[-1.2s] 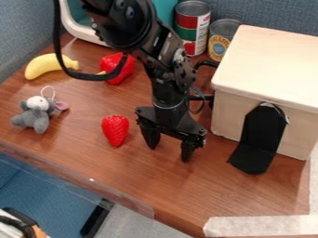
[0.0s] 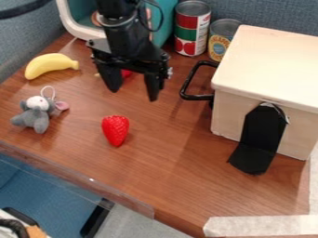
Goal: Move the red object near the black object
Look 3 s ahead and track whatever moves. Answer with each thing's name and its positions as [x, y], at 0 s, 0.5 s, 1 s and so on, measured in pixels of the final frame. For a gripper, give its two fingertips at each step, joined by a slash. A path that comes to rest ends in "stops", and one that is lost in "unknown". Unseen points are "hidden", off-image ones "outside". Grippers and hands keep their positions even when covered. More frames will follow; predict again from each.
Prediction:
red toy strawberry: [115, 130] [115, 130] [115, 130] [114, 125] [127, 126] [156, 147] [178, 166]
black robot gripper: [114, 91]/[153, 100] [102, 110]/[138, 120] [96, 125]/[131, 134] [96, 124]/[128, 131] [111, 124]/[142, 133] [138, 143]/[171, 155] [159, 161]/[193, 174]

